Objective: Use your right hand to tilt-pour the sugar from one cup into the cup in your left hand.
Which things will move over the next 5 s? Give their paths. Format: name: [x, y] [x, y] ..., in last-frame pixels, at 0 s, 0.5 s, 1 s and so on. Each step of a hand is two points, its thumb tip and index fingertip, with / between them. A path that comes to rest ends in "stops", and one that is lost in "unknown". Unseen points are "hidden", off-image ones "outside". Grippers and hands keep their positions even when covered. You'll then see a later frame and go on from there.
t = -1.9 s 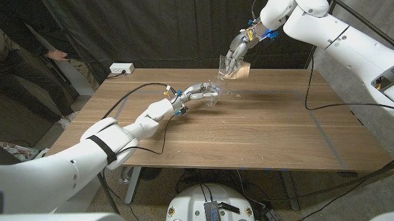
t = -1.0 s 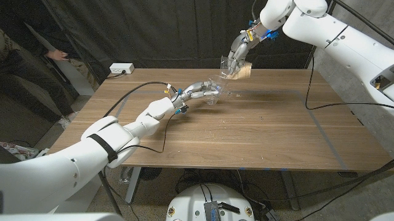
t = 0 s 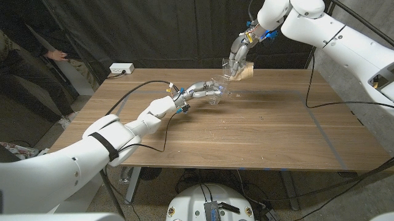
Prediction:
right robot hand: [233, 76]/[231, 71] [234, 77]/[231, 71] [235, 78]/[232, 71] [236, 78]/[232, 71] [237, 78]/[232, 71] [237, 79]/[233, 71] [238, 79]/[234, 71] [240, 79]/[234, 71] stops

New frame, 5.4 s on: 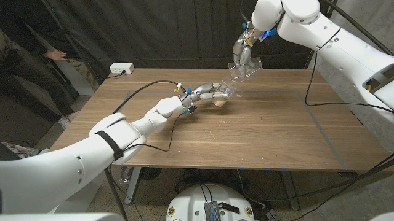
clear plastic cup: [224, 92] [225, 92] [224, 88] [221, 82] [218, 78] [215, 74] [211, 70] [207, 66] [205, 65] [202, 64] [200, 62]
clear plastic cup: [245, 70] [246, 67] [247, 62] [245, 57] [245, 54] [246, 51] [250, 50] [254, 52] [264, 55] [269, 57] [268, 59]
left robot hand: [228, 95]/[230, 91] [228, 94]/[230, 91] [227, 90]/[229, 87] [224, 87]/[226, 81] [221, 85]/[223, 77] [218, 83]/[220, 75] [214, 80]/[216, 70] [211, 76]/[213, 66] [209, 75]/[210, 65] [207, 73]/[208, 64] [205, 71]/[206, 62]
right robot hand: [243, 77]/[238, 69] [244, 74]/[239, 66] [244, 69]/[241, 61] [240, 64]/[240, 56] [239, 60]/[240, 53] [240, 56]/[242, 49] [244, 53]/[246, 47] [251, 52]/[253, 45] [262, 54]/[262, 49] [267, 57]/[267, 52] [266, 60]/[265, 55]

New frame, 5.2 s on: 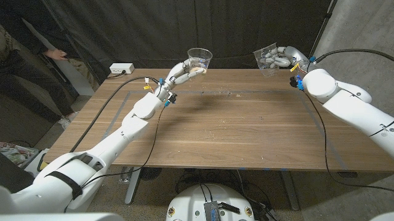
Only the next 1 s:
human hand: [67, 54]/[67, 59] [60, 37]/[63, 44] [54, 21]/[59, 29]

